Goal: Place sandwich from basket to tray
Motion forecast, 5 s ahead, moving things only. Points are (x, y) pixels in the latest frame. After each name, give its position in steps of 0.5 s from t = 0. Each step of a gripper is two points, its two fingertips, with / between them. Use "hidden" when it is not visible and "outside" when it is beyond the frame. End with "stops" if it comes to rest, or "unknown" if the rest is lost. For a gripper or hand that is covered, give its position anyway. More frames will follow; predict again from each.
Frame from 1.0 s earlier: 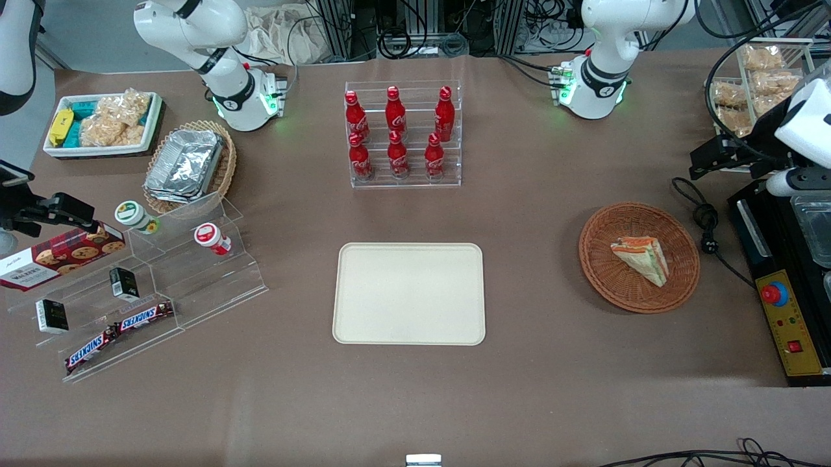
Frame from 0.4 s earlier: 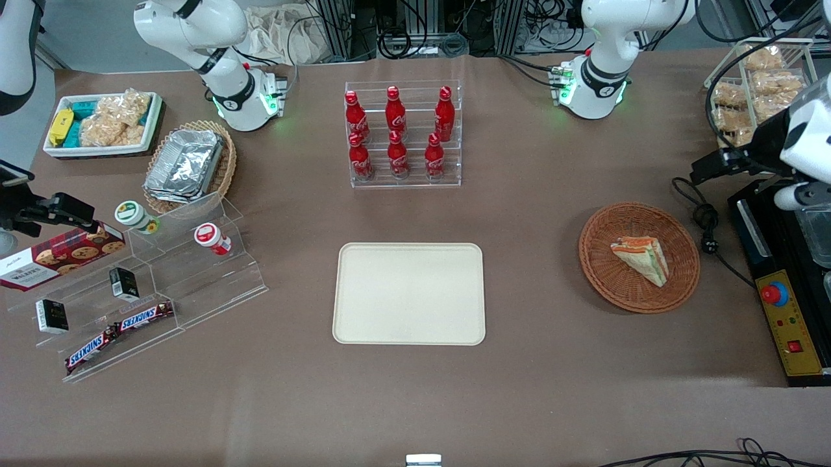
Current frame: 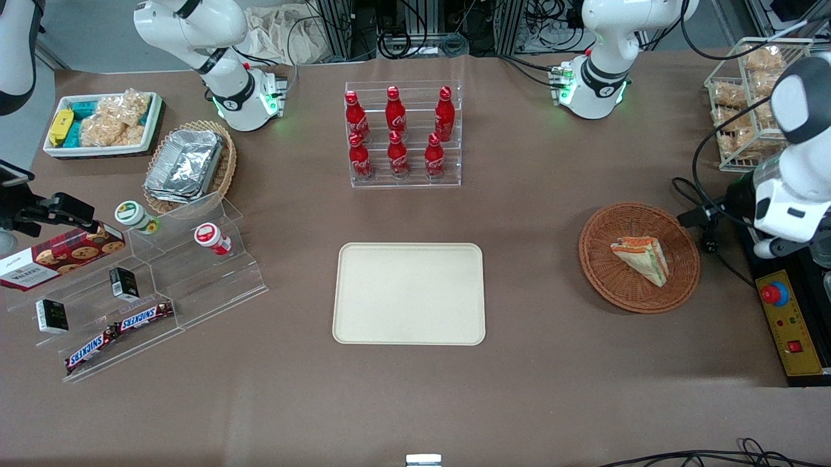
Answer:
triangular sandwich: (643, 258) (643, 258) (643, 258) (643, 258) (643, 258) (642, 258) (621, 248) (528, 255) (479, 272) (469, 278) (469, 278)
gripper: (685, 228)/(723, 211) (661, 254)/(686, 231) (645, 266)/(664, 241) (654, 262)/(674, 236) (644, 269)/(663, 244) (638, 263)/(647, 253) (613, 242)/(620, 238) (511, 231)/(519, 231) (468, 257)/(475, 258) (457, 272)/(480, 275) (488, 285)/(527, 281)

